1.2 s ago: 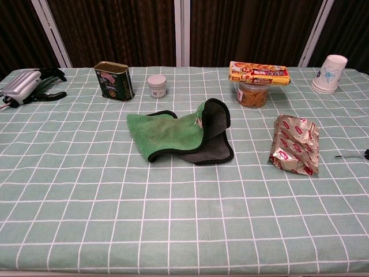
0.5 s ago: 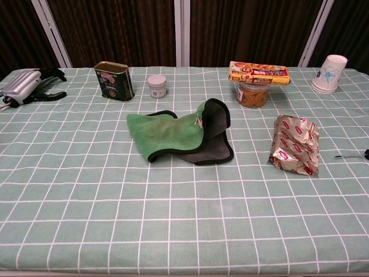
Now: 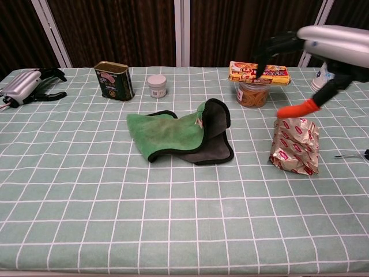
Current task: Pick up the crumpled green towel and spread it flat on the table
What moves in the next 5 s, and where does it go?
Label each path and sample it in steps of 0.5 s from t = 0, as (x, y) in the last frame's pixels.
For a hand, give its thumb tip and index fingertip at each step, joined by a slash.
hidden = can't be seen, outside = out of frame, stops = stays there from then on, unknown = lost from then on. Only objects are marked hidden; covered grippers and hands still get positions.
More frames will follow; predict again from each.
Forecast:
green towel with black trim: (183, 134) (183, 134) (183, 134) (179, 111) (161, 85) (140, 79) (130, 78) (130, 73) (132, 70) (133, 64) (135, 54)
left robot hand: outside outside outside outside (41, 89)/(45, 58) (95, 85)/(90, 73) (102, 93)/(98, 82) (96, 98)/(94, 87) (88, 102)/(88, 89) (67, 82)/(69, 69) (51, 50)/(53, 36)
right robot hand: (278, 114)/(258, 77) (217, 114)/(201, 92) (205, 118)/(198, 114) (165, 44)/(160, 39) (130, 10)/(125, 7) (104, 4)/(100, 0) (98, 3)/(92, 0) (104, 0)/(98, 0) (113, 0)/(107, 0) (122, 0)/(115, 0) outside

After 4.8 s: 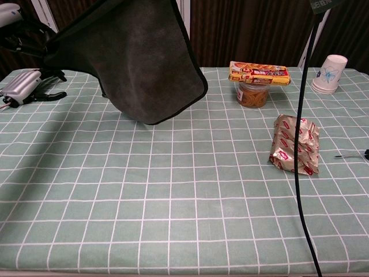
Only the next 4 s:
green towel with black trim: (135, 57) (133, 51) (138, 111) (130, 129) (130, 145) (134, 164) (138, 168) (143, 175) (143, 175)
left robot hand: (51, 56)/(53, 42) (51, 42)/(53, 28) (53, 103)/(59, 88) (53, 146)/(55, 134) (54, 177)/(53, 166) (46, 209)/(84, 164) (47, 196)/(84, 148) (44, 177)/(76, 129) outside
right robot hand: outside outside (159, 81)/(152, 75) (173, 128)/(163, 122) (187, 163)/(172, 161) (197, 187)/(182, 186) (206, 201)/(189, 196) (204, 225)/(170, 167) (304, 135)/(279, 75)

